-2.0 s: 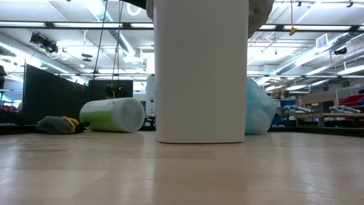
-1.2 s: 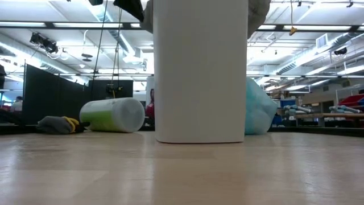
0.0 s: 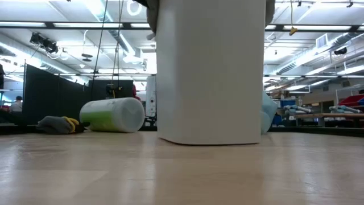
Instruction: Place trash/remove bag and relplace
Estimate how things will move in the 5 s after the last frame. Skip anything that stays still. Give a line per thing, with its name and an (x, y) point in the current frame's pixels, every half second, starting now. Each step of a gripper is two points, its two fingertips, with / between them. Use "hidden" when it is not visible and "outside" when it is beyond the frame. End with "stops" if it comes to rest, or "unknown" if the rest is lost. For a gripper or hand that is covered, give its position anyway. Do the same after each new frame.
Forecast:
robot's left gripper: (152, 9)/(151, 9) (143, 11)/(142, 10) (144, 7)/(143, 6) outside (138, 3)/(137, 2) outside outside outside outside outside outside
robot's right gripper: (220, 46)/(220, 47) (227, 38)/(227, 40) outside outside outside outside outside outside outside outside outside

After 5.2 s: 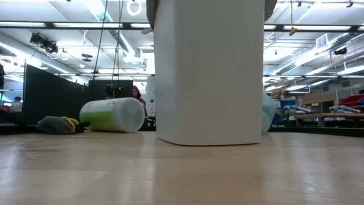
white trash bin: (209, 64) (207, 64) (205, 64) (203, 64) (202, 65) (201, 66) (201, 66) (199, 66) stops
gray plastic trash bag: (209, 6) (207, 4) (205, 3) (204, 4) (203, 10) (204, 19) (205, 23) (202, 24) stops
robot's left gripper: outside outside outside outside outside (166, 23)/(166, 22) (168, 53)/(168, 53) (172, 39)/(171, 37) outside outside outside
robot's right gripper: outside outside outside outside (262, 22)/(262, 22) (262, 54)/(262, 54) (261, 54)/(261, 54) (270, 53)/(270, 55) outside outside outside

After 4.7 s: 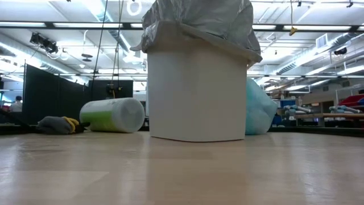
robot's left gripper: outside outside (82, 16)/(79, 11) (83, 42)/(80, 38) (85, 58)/(83, 55) (85, 57)/(83, 54) outside outside outside stops
robot's right gripper: outside outside outside (316, 1)/(297, 27) (308, 21)/(294, 41) (308, 22)/(294, 40) (308, 20)/(294, 39) stops

